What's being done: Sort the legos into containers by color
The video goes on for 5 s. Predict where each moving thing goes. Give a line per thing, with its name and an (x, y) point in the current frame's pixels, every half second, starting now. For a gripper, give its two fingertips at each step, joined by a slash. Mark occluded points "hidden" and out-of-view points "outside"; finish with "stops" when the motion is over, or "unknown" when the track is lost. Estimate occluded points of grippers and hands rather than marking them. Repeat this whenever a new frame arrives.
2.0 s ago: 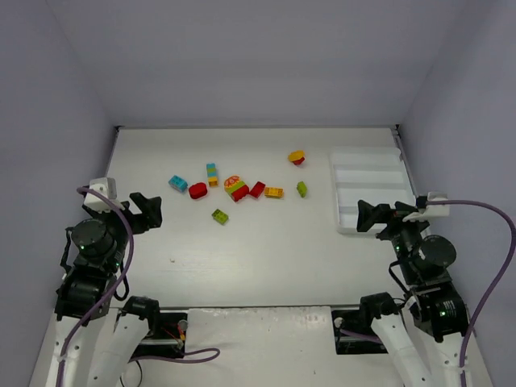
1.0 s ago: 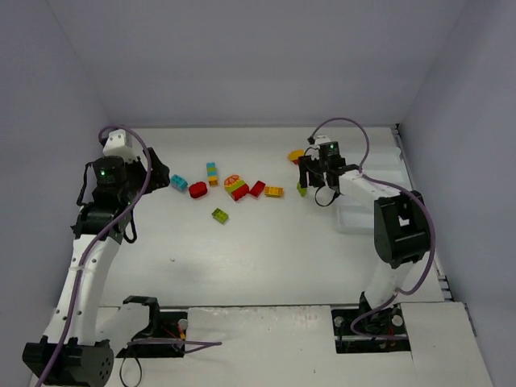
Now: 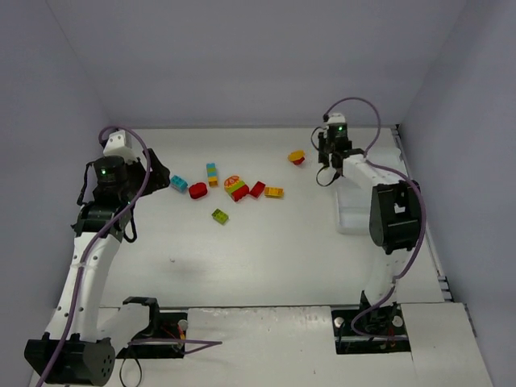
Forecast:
lime green brick: (220, 216) (220, 216) (220, 216) (220, 216) (220, 216) hidden hidden hidden (357, 159) stops
robot's right gripper: (322, 155)/(326, 155) (346, 145)/(350, 145) (330, 144)/(344, 146) (234, 201)/(249, 188) (209, 227)/(220, 214) (234, 204)/(238, 200) (349, 132)/(356, 133) (352, 153)/(359, 154) (340, 150)/(356, 152) (273, 163)/(293, 157) (259, 186)/(279, 184)

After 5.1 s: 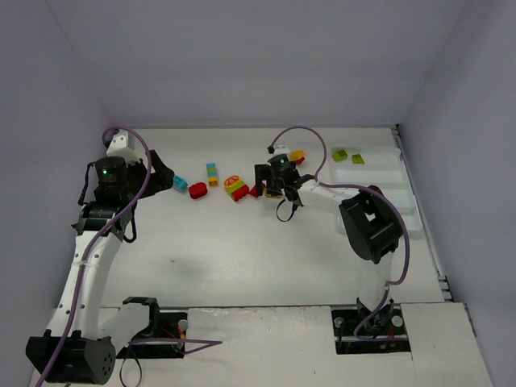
orange rectangular brick: (273, 192) hidden hidden hidden hidden (356, 178) (356, 178) (356, 178) (356, 178) (356, 178) hidden
robot's right gripper: (258, 188)/(278, 186) (265, 194)/(280, 193) (282, 191)/(286, 191) (351, 156)/(355, 157) (354, 164)/(360, 165) (345, 166)/(357, 167) (271, 169)/(291, 160) (255, 203)/(269, 187) (250, 199)/(263, 183) (265, 196)/(275, 187) (330, 176)/(345, 175)

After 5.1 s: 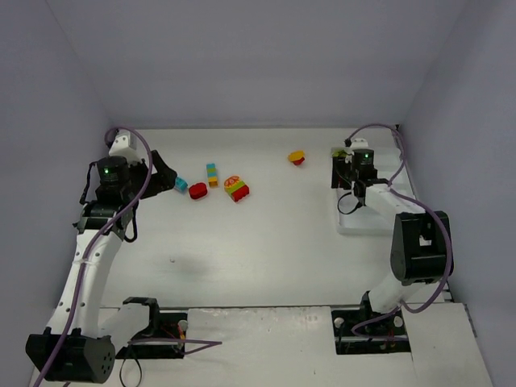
red rounded brick: (198, 190) (198, 190) (198, 190) (198, 190) (198, 190) hidden hidden (267, 201) hidden hidden hidden
robot's left gripper: (152, 179)/(174, 173) (153, 180)/(175, 173) (161, 183)/(183, 177) (187, 182)/(208, 185) (198, 183)/(214, 193) (197, 190)/(205, 195) (228, 178)/(235, 187) (260, 193)/(266, 204) (261, 186)/(268, 197) (262, 185)/(268, 196) (246, 172)/(264, 189)
robot's right gripper: (334, 179)/(350, 178) (342, 189)/(363, 192) (334, 179)/(358, 182) (315, 180)/(339, 181) (311, 181)/(333, 180) (309, 180)/(330, 179) (294, 183)/(313, 181) (264, 179)/(280, 173) (260, 186)/(276, 181) (262, 191)/(266, 190) (294, 176)/(300, 176)

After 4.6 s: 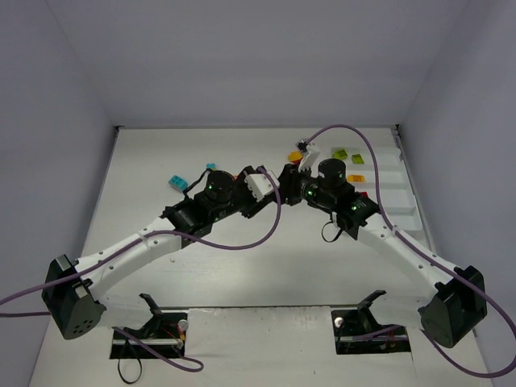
turquoise brick: (178, 183) hidden hidden (178, 183) (178, 183) (178, 183) (178, 183) (179, 184) (210, 172) (239, 177) (257, 188)
robot's left gripper: (262, 185)/(268, 196) (236, 166)/(255, 180) (167, 175)/(194, 176) (159, 184)/(186, 184) (159, 186)/(185, 185) (162, 176)/(185, 171) (170, 190)/(188, 180) (176, 184)/(181, 181) (208, 159)/(214, 161) (244, 184)/(247, 190) (250, 189)/(253, 196)
robot's right gripper: (262, 191)/(267, 189) (315, 171)/(322, 171) (372, 177)/(379, 178) (369, 186)/(387, 186) (357, 150)/(382, 156) (336, 165)/(360, 169) (331, 168)/(354, 171) (322, 170)/(345, 171) (285, 173)/(303, 168) (252, 187)/(266, 178) (244, 193)/(252, 188)

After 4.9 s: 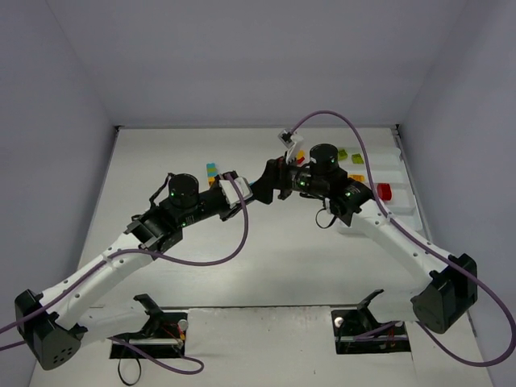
turquoise brick: (251, 189) (289, 184) (313, 181) hidden (357, 212) (354, 217) (348, 218) hidden hidden hidden hidden
orange rounded patterned brick: hidden hidden hidden (231, 182) (231, 182) (231, 182) (231, 182) (231, 182) (231, 182) (235, 186) (242, 189)
long lime green brick: hidden hidden (235, 187) (235, 187) (235, 187) (235, 187) (235, 187) (235, 187) (235, 187) (239, 191) (249, 194)
red studded brick: hidden hidden (240, 193) (240, 193) (240, 193) (240, 193) (240, 193) (240, 193) (240, 193) (244, 196) (255, 197)
robot's left gripper: (249, 189)/(253, 195) (244, 178)/(257, 201) (206, 165)/(230, 175) (177, 180)/(201, 178) (175, 182)/(198, 181) (182, 185)/(205, 185) (188, 186)/(211, 188) (177, 184)/(200, 183) (177, 184)/(200, 183) (177, 184)/(201, 183) (198, 187)/(218, 185)
robot's right gripper: (244, 194)/(255, 186) (252, 187)/(259, 183) (324, 183)/(335, 183) (357, 200)/(368, 202) (351, 207)/(361, 210) (345, 209)/(362, 214) (299, 193)/(322, 190) (244, 201)/(264, 188) (231, 199)/(249, 186) (233, 196)/(245, 188) (248, 207)/(259, 196)

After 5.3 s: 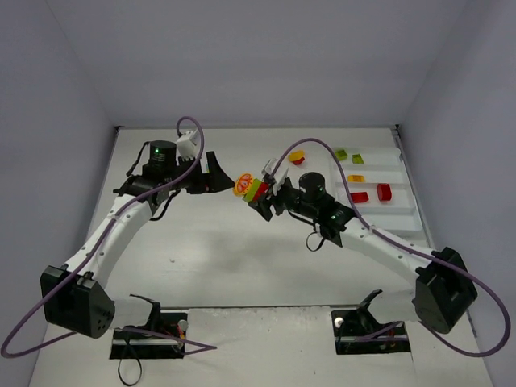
orange rounded patterned brick: (243, 185) (233, 202) (189, 222) (172, 225) stops
long lime green brick: (252, 190) (252, 197) (257, 200) (259, 212) (256, 213) (255, 211) (253, 207) (237, 191) (222, 188) (215, 189) (216, 190)
red studded brick: (260, 193) (260, 200) hidden hidden (264, 214) (264, 213) (264, 212) (265, 213) hidden hidden (367, 201)
robot's left gripper: (218, 185)/(234, 185) (234, 184)/(249, 185) (222, 187)/(240, 187) (212, 194)/(231, 196) (238, 205)/(254, 210) (252, 211)/(260, 213) (253, 206)/(257, 207) (235, 190)/(239, 191) (219, 191)/(223, 192) (211, 190)/(217, 191) (215, 191)/(220, 193)
robot's right gripper: (249, 203)/(259, 187) (249, 210)/(257, 194) (253, 213)/(262, 198) (256, 227)/(265, 213) (252, 225)/(260, 210) (252, 225)/(260, 210) (251, 220)/(259, 205) (260, 219)/(270, 206) (336, 176)/(353, 176) (360, 193)/(376, 197) (350, 185)/(372, 192)

